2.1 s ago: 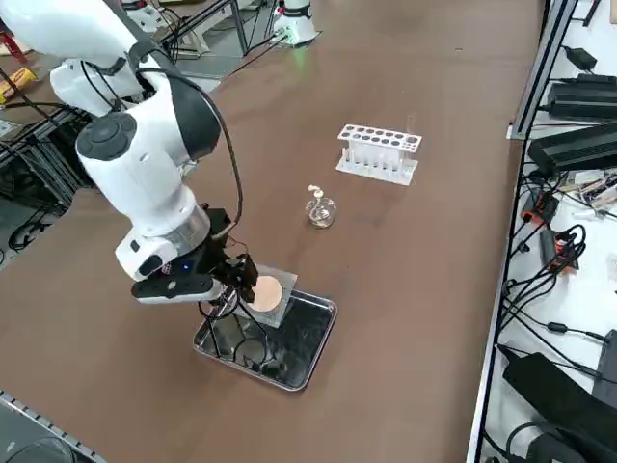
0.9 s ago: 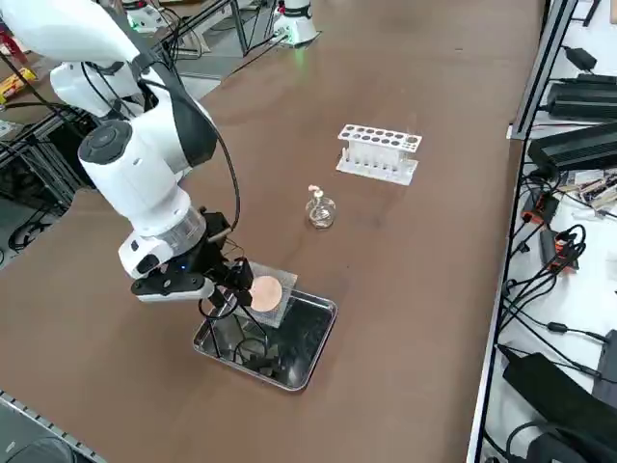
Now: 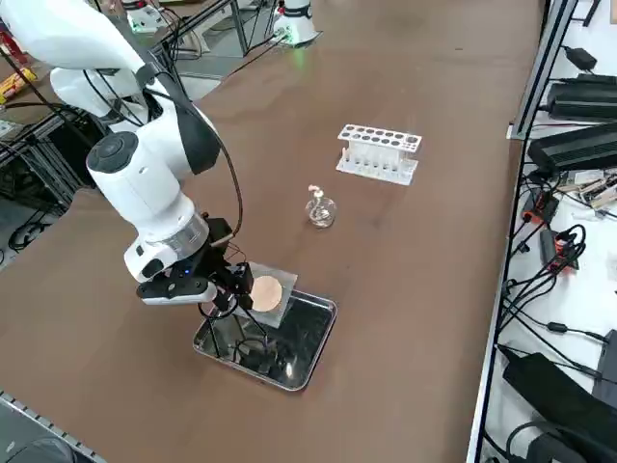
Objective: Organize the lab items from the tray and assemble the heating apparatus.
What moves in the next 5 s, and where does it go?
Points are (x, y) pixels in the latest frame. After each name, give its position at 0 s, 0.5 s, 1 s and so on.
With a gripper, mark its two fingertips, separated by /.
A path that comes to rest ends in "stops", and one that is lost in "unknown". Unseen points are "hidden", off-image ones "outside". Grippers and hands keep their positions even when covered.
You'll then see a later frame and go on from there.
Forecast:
black wire tripod stand: (228, 321) (227, 321) (227, 320) (228, 319) (230, 319) (242, 298) (265, 256) (294, 220) (326, 186) (330, 181) (325, 186)
gripper: (226, 308)/(247, 307) (229, 308)/(244, 308) (232, 308)/(242, 308) (234, 308)/(241, 308) (241, 307)/(245, 307) (242, 297)/(245, 297) (276, 249)/(279, 249) (322, 186)/(326, 185) (350, 164)/(353, 163) (335, 167)/(338, 167) (331, 173)/(334, 172)

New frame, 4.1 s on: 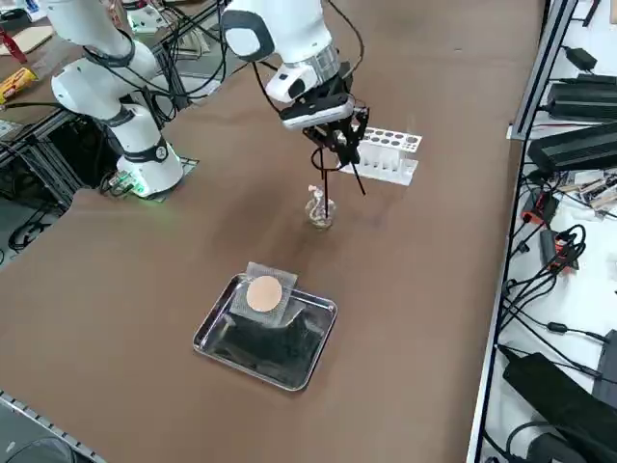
black wire tripod stand: (334, 177) (328, 182) (323, 187) (318, 192) (318, 198) (317, 204) stops
gripper: (349, 164)/(352, 163) (333, 168)/(336, 168) (332, 174)/(334, 173) (331, 181)/(334, 181) (329, 188)/(332, 188) (327, 191)/(331, 191) (324, 193)/(334, 192) (311, 192)/(345, 186) (306, 181)/(342, 177) (291, 173)/(332, 167) (269, 224)/(303, 211)

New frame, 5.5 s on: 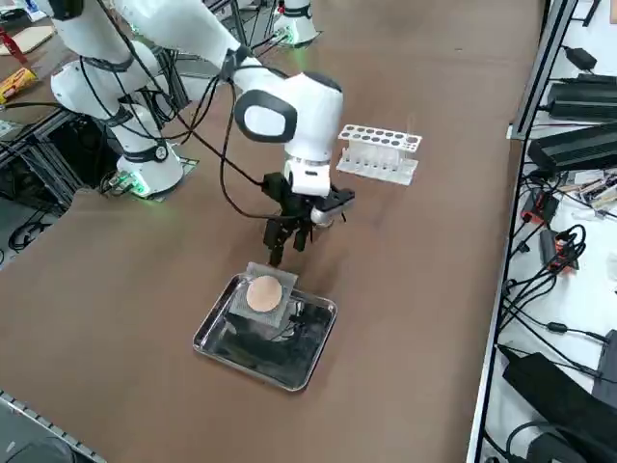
gripper: (274, 264)/(299, 250) (275, 277)/(296, 261) (273, 283)/(291, 267) (272, 284)/(288, 270) (273, 284)/(286, 273) (275, 284)/(283, 276) (278, 283)/(282, 279) (279, 283)/(283, 280) (281, 280)/(282, 279) (278, 279)/(279, 278) (273, 276)/(273, 276)

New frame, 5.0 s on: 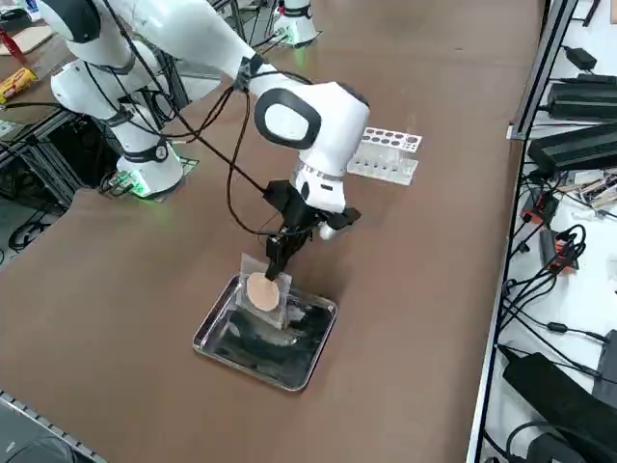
square wire gauze with beige centre: (263, 291) (279, 251) (296, 211) (315, 176) (338, 147) (334, 154) (330, 161) (326, 168) (321, 175) (317, 177) (315, 178)
gripper: (273, 276)/(273, 276) (278, 248)/(278, 248) (306, 192)/(307, 192) (333, 146)/(333, 147) (351, 125)/(351, 125) (348, 127)/(348, 128) (342, 141)/(342, 142) (338, 151)/(338, 151) (332, 158)/(332, 159) (329, 160)/(329, 161) (327, 161)/(327, 162)

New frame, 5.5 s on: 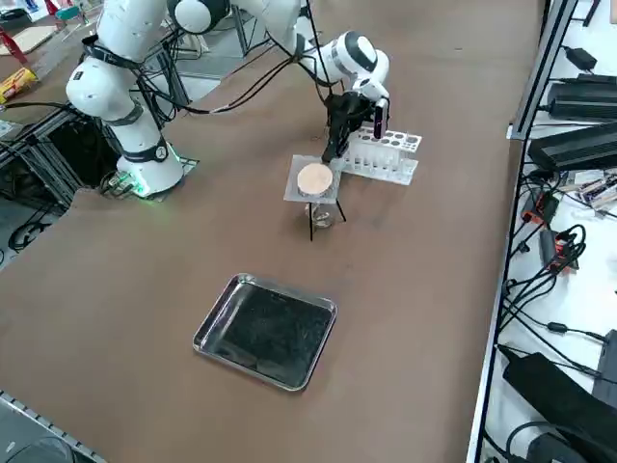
gripper: (326, 163)/(326, 163) (325, 165)/(325, 165) (325, 165)/(325, 166) (324, 164)/(325, 168) (324, 161)/(325, 171) (324, 157)/(326, 173) (325, 152)/(327, 174) (328, 145)/(334, 164) (332, 127)/(340, 142) (336, 94)/(347, 105) (334, 96)/(348, 101)

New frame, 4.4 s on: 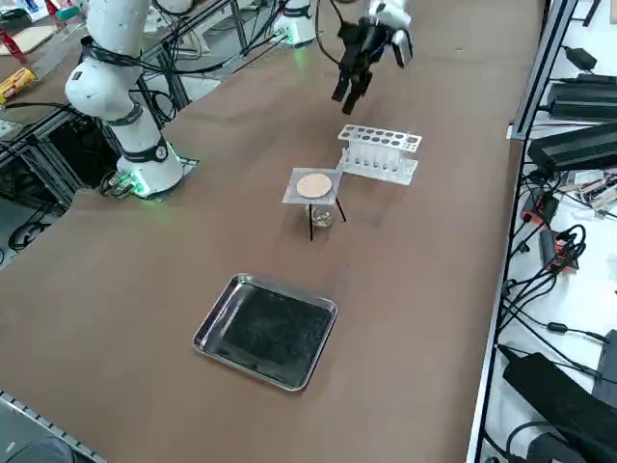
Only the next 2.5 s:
gripper: (336, 99)/(346, 112) (335, 93)/(348, 100) (330, 98)/(346, 95) (321, 100)/(342, 87) (327, 81)/(353, 59) (317, 68)/(346, 43)

